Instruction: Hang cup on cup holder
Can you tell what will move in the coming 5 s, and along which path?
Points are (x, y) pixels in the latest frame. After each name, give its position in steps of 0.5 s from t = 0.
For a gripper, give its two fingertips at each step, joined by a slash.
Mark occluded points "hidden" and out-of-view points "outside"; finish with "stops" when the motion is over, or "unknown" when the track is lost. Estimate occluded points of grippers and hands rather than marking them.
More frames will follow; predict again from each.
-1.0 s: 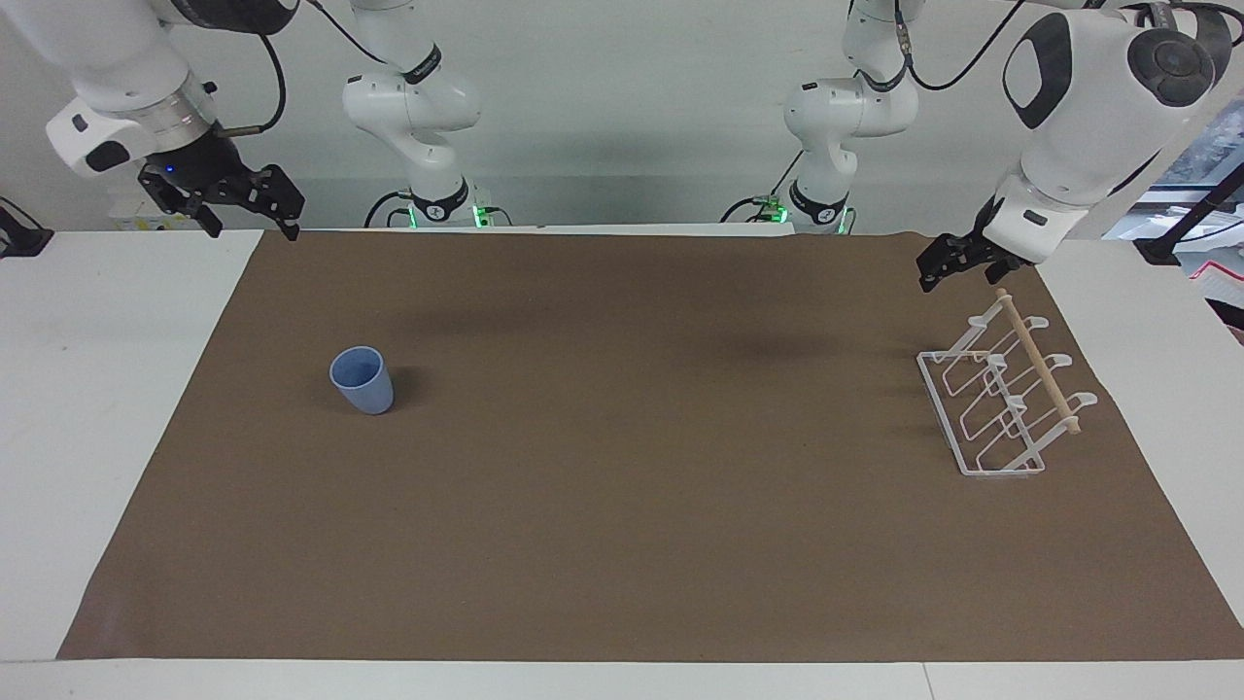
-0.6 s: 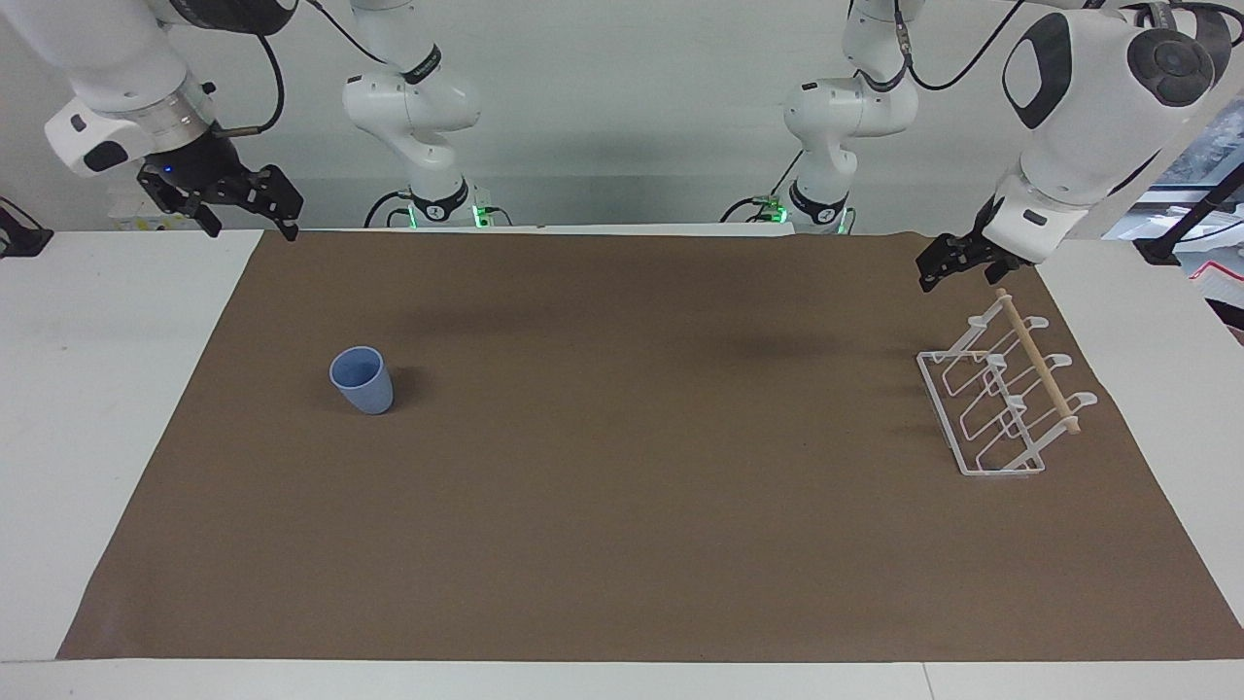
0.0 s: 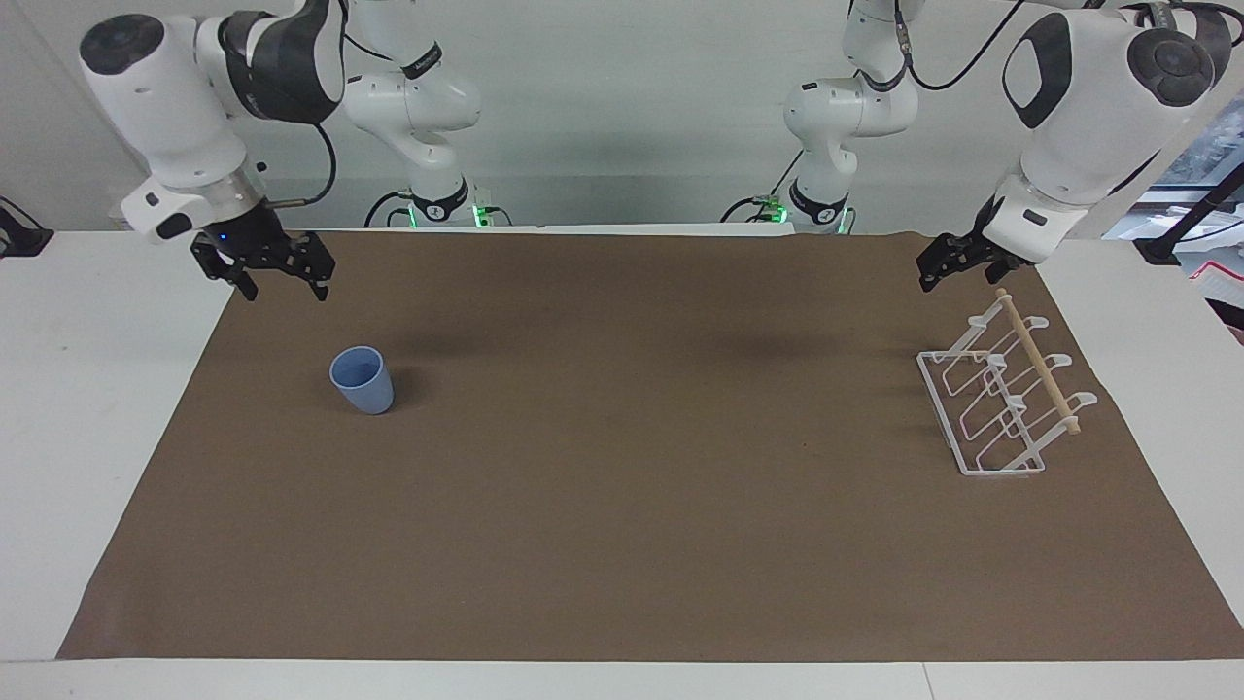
blue cup: (362, 379) (362, 379) (362, 379) (358, 377) (408, 357) (620, 313) (738, 278) (761, 274) (762, 274) (780, 280) (856, 307)
robot's left gripper: (929, 284)/(989, 276) (929, 284)/(989, 276) (929, 284)/(989, 276) (929, 284)/(989, 276) (927, 284)/(987, 276) (882, 288)/(922, 260) (835, 292)/(837, 243) (784, 307)/(783, 257) (756, 310)/(759, 262) (757, 314)/(759, 275) (864, 340)/(871, 300)
robot's right gripper: (256, 296)/(322, 296) (291, 363)/(349, 359) (304, 380)/(357, 375) (334, 386)/(345, 384) (396, 368)/(398, 367) (614, 326)/(615, 325) (740, 287)/(742, 286) (753, 282)/(754, 281) (752, 286)/(754, 286) (733, 304)/(754, 294) (555, 354)/(597, 336)

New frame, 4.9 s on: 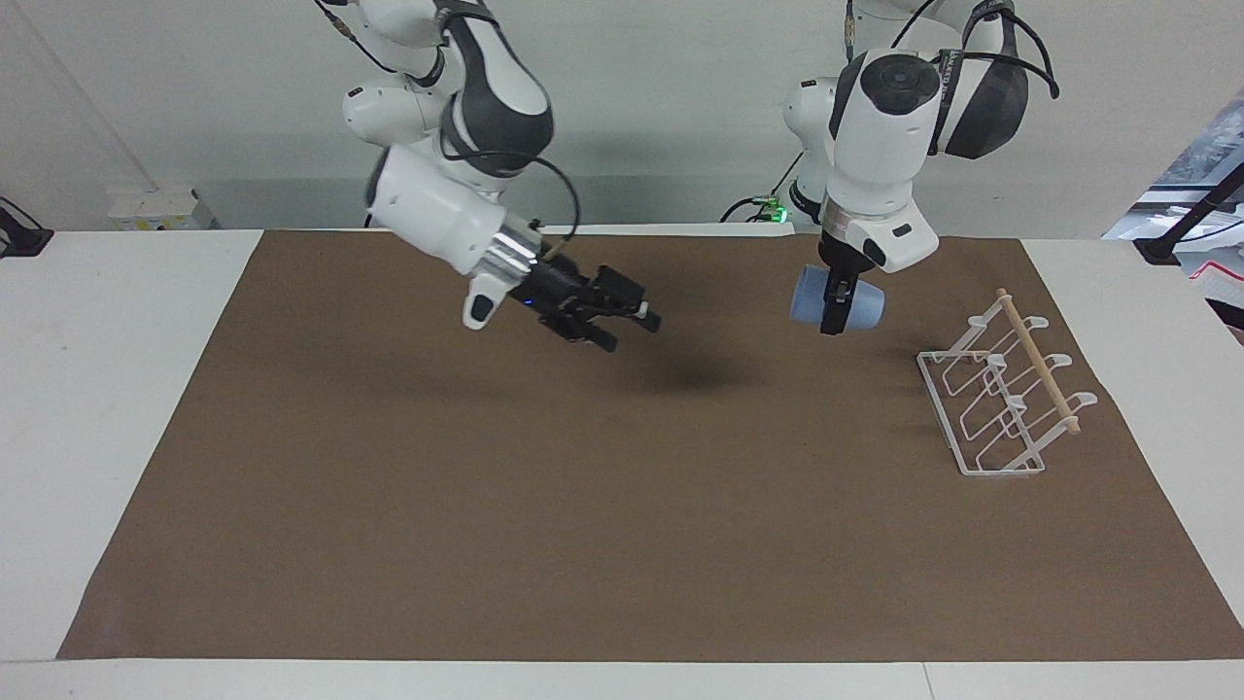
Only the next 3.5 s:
blue cup: (838, 299) (913, 331) (988, 363) (1039, 391) (1021, 406) (1003, 421) stops
robot's left gripper: (830, 331)/(835, 293) (965, 377)/(977, 330) (1049, 403)/(1046, 353) (1052, 421)/(1046, 373) (1006, 438)/(1010, 377) (1007, 378)/(1046, 321) (952, 315)/(1014, 292) (949, 275)/(1014, 275)
robot's right gripper: (620, 345)/(660, 327) (499, 355)/(547, 339) (499, 355)/(547, 339) (478, 354)/(530, 339) (469, 351)/(523, 336) (469, 351)/(523, 336) (381, 304)/(433, 301) (264, 243)/(318, 244)

